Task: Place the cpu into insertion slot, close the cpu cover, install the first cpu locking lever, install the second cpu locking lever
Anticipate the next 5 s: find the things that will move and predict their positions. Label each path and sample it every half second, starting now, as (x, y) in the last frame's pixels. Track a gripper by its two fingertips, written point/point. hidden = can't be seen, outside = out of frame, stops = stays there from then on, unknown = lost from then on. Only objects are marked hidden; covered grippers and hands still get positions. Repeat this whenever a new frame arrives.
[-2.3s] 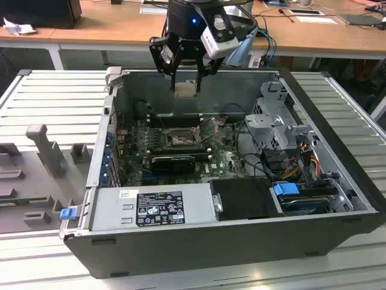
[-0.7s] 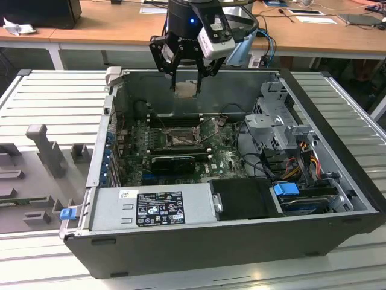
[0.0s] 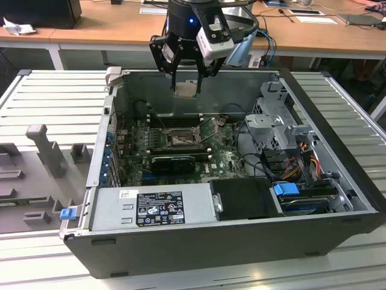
gripper: (197, 92)/(176, 89) (197, 92)/(176, 89) (197, 92)/(176, 89) (198, 93)/(177, 89) (197, 96)/(177, 92) (198, 97)/(178, 92) (198, 98)/(179, 92) (198, 99)/(180, 92) stops

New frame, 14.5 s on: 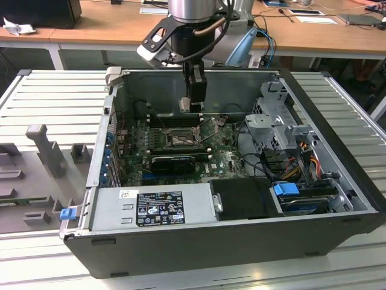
square silver CPU chip: (191, 105) (190, 106) (190, 107) (190, 108) (189, 109) (189, 110) (188, 111) (188, 112) (188, 114) (187, 115) (186, 117)
gripper: (195, 113)/(192, 100) (194, 113)/(192, 100) (194, 115)/(193, 102) (194, 116)/(192, 103) (193, 117)/(191, 104) (193, 118)/(191, 105) (193, 119)/(191, 106) (192, 120)/(190, 107) (192, 122)/(190, 109) stops

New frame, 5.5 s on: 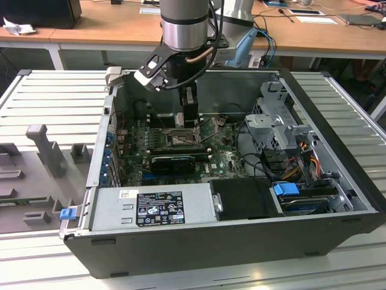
square silver CPU chip: (185, 120) (185, 122) (184, 126) (184, 129) (183, 131) (182, 132) (182, 134) stops
gripper: (189, 127)/(187, 114) (188, 130)/(187, 117) (188, 134)/(186, 122) (187, 137)/(185, 125) (186, 138)/(184, 126) (185, 141)/(183, 129) (184, 143)/(183, 131) (184, 144)/(183, 132) stops

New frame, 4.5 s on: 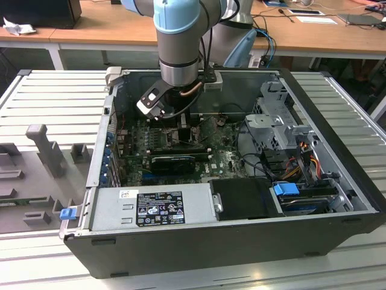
gripper: (184, 145)/(183, 133) (184, 146)/(182, 131) (184, 144)/(183, 129) (184, 141)/(183, 133) (184, 137)/(184, 136) (184, 135)/(184, 135) (184, 134)/(184, 134) (187, 132)/(187, 132) (188, 132)/(188, 132) (188, 129)/(188, 129) (190, 129)/(190, 129)

